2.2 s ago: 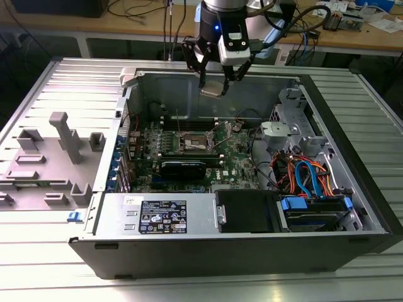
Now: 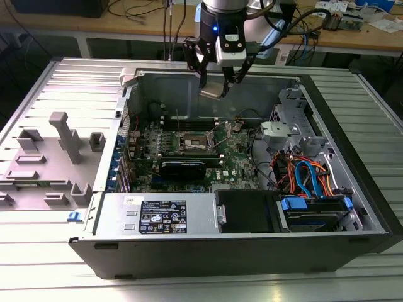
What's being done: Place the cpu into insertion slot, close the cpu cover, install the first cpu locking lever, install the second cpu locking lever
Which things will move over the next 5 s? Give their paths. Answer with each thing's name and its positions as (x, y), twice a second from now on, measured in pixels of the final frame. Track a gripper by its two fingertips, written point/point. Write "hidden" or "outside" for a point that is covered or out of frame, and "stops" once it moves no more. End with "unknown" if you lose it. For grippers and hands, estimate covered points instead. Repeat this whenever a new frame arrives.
gripper: (223, 94)/(204, 88) (223, 95)/(205, 88) (223, 95)/(205, 88) (223, 95)/(205, 88) (223, 95)/(205, 88) (222, 95)/(203, 88) (220, 96)/(202, 89) (220, 97)/(203, 89) (220, 98)/(203, 90) (216, 98)/(200, 90) (216, 100)/(201, 90)

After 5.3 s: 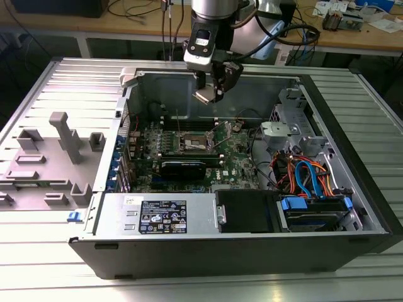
silver square CPU: (207, 94) (207, 95) (207, 95) (207, 95) (207, 96) (207, 96) (207, 97) (206, 98) (204, 100) (203, 103) (203, 106)
gripper: (216, 101)/(202, 91) (216, 101)/(202, 91) (216, 101)/(202, 91) (216, 101)/(202, 91) (216, 102)/(203, 91) (216, 103)/(204, 92) (215, 104)/(205, 93) (213, 105)/(203, 93) (211, 107)/(202, 95) (210, 111)/(203, 99) (209, 114)/(203, 101)

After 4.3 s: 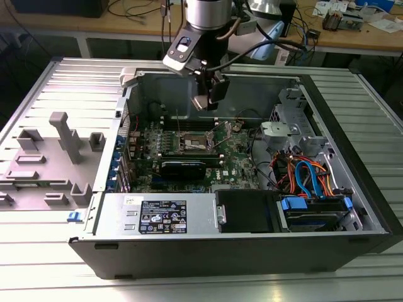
silver square CPU: (203, 101) (203, 104) (203, 108) (203, 110) (203, 110) (203, 110) (203, 110) (203, 112) stops
gripper: (211, 109)/(203, 97) (209, 113)/(203, 100) (209, 116)/(203, 103) (208, 118)/(203, 105) (208, 118)/(203, 105) (208, 118)/(203, 105) (208, 119)/(203, 106) stops

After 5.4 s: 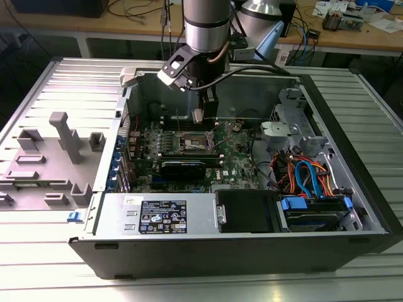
silver square CPU: (202, 115) (201, 117) (199, 118) (198, 120) (197, 121) (196, 123) (196, 126) (196, 128) (196, 131) (196, 133) (195, 136)
gripper: (206, 124)/(203, 111) (205, 129)/(203, 116) (201, 130)/(200, 117) (199, 130)/(198, 117) (199, 130)/(198, 117) (199, 131)/(198, 118) (199, 134)/(198, 121) (199, 138)/(198, 125) (198, 141)/(197, 128) (198, 143)/(198, 130) (197, 145)/(197, 132)

